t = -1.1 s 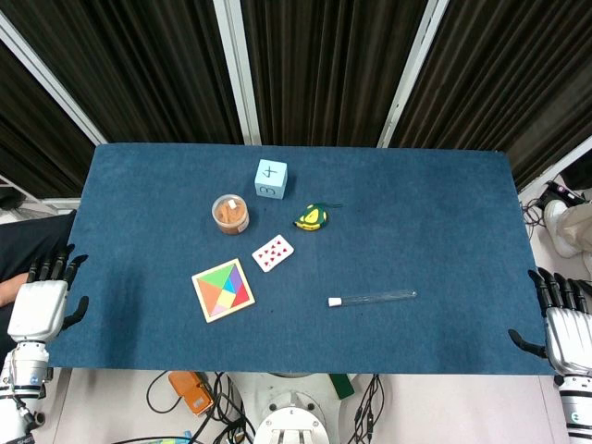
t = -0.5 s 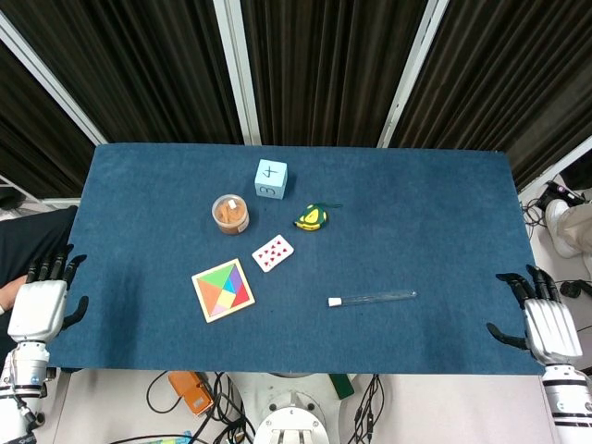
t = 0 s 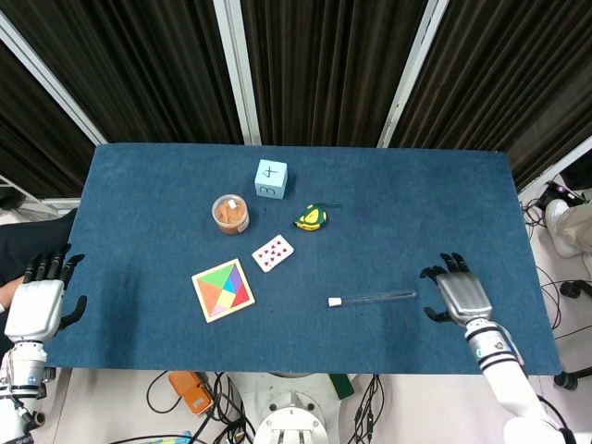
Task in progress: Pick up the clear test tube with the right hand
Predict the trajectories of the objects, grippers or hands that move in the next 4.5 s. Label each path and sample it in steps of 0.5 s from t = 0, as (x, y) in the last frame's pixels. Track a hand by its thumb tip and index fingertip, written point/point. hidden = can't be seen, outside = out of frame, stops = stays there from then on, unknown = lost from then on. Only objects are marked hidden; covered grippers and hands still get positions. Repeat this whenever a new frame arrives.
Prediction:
clear test tube with white cap: (373, 298) (373, 298) (373, 298) (373, 298) (373, 298) (371, 297) (369, 297) (366, 297) (367, 288) (364, 250)
right robot hand: (426, 309)/(421, 276) (391, 306)/(385, 282) (385, 304)/(380, 285) (379, 307)/(374, 291) (372, 305)/(369, 291) (366, 304)/(362, 292) (362, 304)/(359, 292) (359, 303)/(356, 293) (360, 295)/(356, 284) (358, 256)/(355, 244)

